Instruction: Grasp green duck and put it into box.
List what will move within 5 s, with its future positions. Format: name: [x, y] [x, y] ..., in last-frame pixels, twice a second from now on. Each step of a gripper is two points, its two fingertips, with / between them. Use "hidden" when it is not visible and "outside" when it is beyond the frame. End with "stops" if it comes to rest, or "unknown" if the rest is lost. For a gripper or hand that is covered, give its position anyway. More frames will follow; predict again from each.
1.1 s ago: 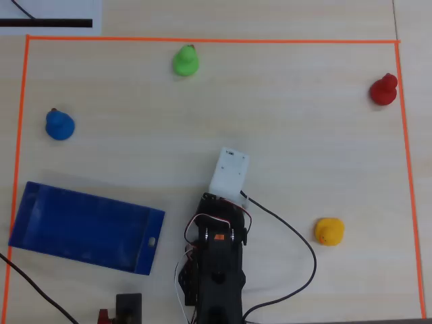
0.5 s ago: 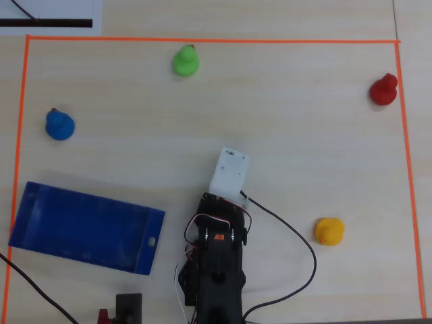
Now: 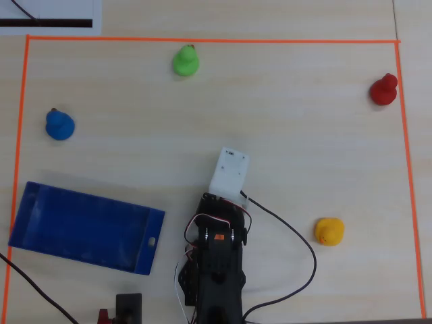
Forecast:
green duck: [186, 61] [186, 61] [186, 61] [186, 61] [186, 61] [186, 61] [186, 61] [186, 61] [186, 60] [188, 34] hidden
gripper: [218, 200]/[218, 200] [218, 200]/[218, 200] [218, 200]/[217, 200] [216, 199]/[216, 199] [231, 147]/[212, 141] [227, 67]/[196, 68] [214, 44]/[185, 45] [209, 44]/[182, 45] [199, 51]/[180, 52] [196, 29]/[191, 28] [128, 183]/[122, 182]

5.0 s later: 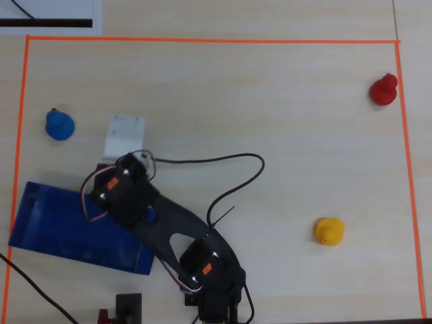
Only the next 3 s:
green duck: hidden hidden [78, 228] [56, 205] stops
gripper: [128, 183]/[122, 182] [80, 236]/[74, 237] [101, 193]/[69, 197] [166, 115]/[166, 115] [207, 133]/[207, 133] [208, 183]/[208, 183] [208, 200]/[207, 199]

